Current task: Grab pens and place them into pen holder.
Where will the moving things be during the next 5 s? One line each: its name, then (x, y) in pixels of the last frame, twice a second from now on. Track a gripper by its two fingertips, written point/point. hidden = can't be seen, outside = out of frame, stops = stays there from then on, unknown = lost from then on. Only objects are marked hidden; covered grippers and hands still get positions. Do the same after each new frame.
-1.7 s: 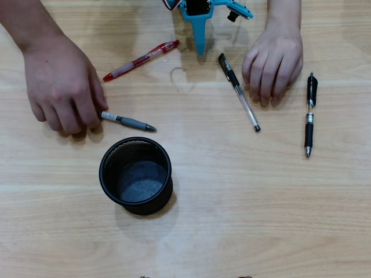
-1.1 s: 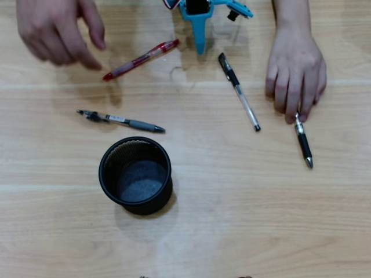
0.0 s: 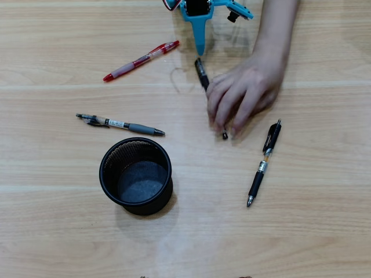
clear pen with black cap: (211, 98) (208, 100) (206, 100) (206, 100) (206, 100) (206, 100) (206, 100) (206, 100) (206, 100) (206, 100) (211, 117)
gripper: (200, 49)/(200, 53) (200, 49)/(200, 53) (200, 49)/(200, 53) (198, 49)/(198, 53) (188, 50)/(187, 54) (177, 52)/(174, 57) (146, 47)/(131, 56) (149, 56)/(147, 71) (137, 52)/(134, 66) (140, 57)/(137, 71) (142, 57)/(139, 70)

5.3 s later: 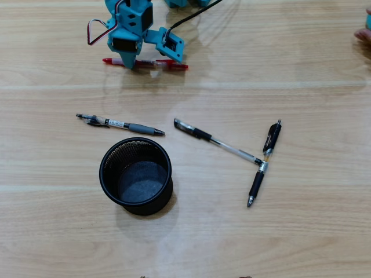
red pen: (146, 64) (146, 61) (139, 96) (110, 137) (92, 176) (88, 181) (139, 184) (134, 183) stops
clear pen with black cap: (218, 142) (215, 148) stops
gripper: (141, 56)/(140, 59) (139, 57)/(139, 60) (122, 101)/(123, 102) (101, 147)/(104, 149) (85, 191)/(89, 193) (63, 188)/(67, 190) (61, 186)/(70, 191) (23, 56)/(11, 61) (112, 92)/(107, 109) (114, 111)/(111, 126) (121, 117)/(119, 127)

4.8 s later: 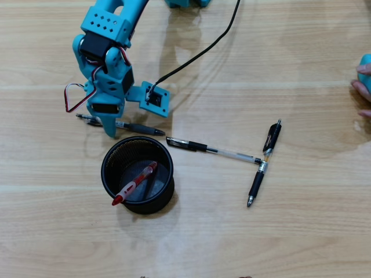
pen with grey grip: (121, 125) (121, 113) (63, 73) (82, 118) (97, 158) (98, 176) (107, 184) (125, 183) (130, 182) stops
gripper: (120, 115)/(116, 131) (121, 104)/(120, 107) (55, 76)/(53, 78) (111, 151)/(115, 153) (92, 160)/(95, 161) (92, 183)/(95, 184) (77, 180)/(80, 181) (78, 180)/(85, 184) (160, 87)/(168, 90) (214, 126)/(228, 135) (211, 133)/(224, 142)

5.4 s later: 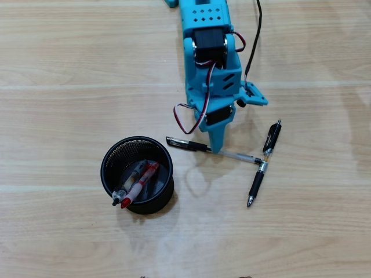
clear pen with black cap: (213, 151) (214, 144) (215, 138) (210, 120) (193, 97) (122, 129) (125, 144) (128, 160) (131, 173) stops
gripper: (208, 135)/(215, 148) (210, 132)/(210, 146) (210, 135)/(209, 140) (205, 117)/(205, 120) (193, 87)/(190, 89) (123, 126)/(118, 126) (127, 172)/(122, 172) (129, 182)/(124, 181) (129, 183)/(116, 181) (285, 148)/(280, 151) (288, 115)/(297, 119)

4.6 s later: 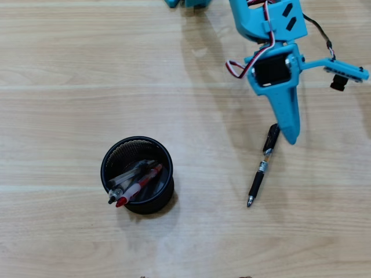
black click pen: (264, 163) (264, 163) (264, 163) (264, 163) (264, 163) (258, 158) (256, 127) (267, 159) (270, 173) (270, 175) (269, 162)
gripper: (302, 138)/(301, 142) (280, 116)/(290, 120) (262, 118)/(286, 129) (267, 142)/(289, 150) (257, 152)/(277, 161) (253, 147)/(262, 151) (254, 139)/(254, 139) (235, 117)/(235, 117) (232, 129)/(240, 140) (238, 151)/(248, 165) (236, 168)/(244, 182)

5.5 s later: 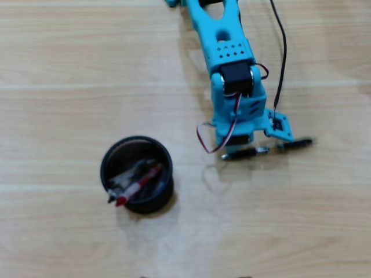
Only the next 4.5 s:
black click pen: (268, 149) (252, 136) (250, 136) (262, 135) (260, 129) (213, 128) (150, 143) (142, 160) (151, 173) (153, 181)
gripper: (227, 147)/(227, 148) (235, 139)/(235, 139) (258, 132)/(263, 137) (254, 131)/(267, 137) (253, 133)/(256, 134) (212, 136)/(214, 139) (126, 136)/(122, 137) (137, 162)/(131, 162) (150, 172)/(145, 172) (151, 175)/(133, 176)

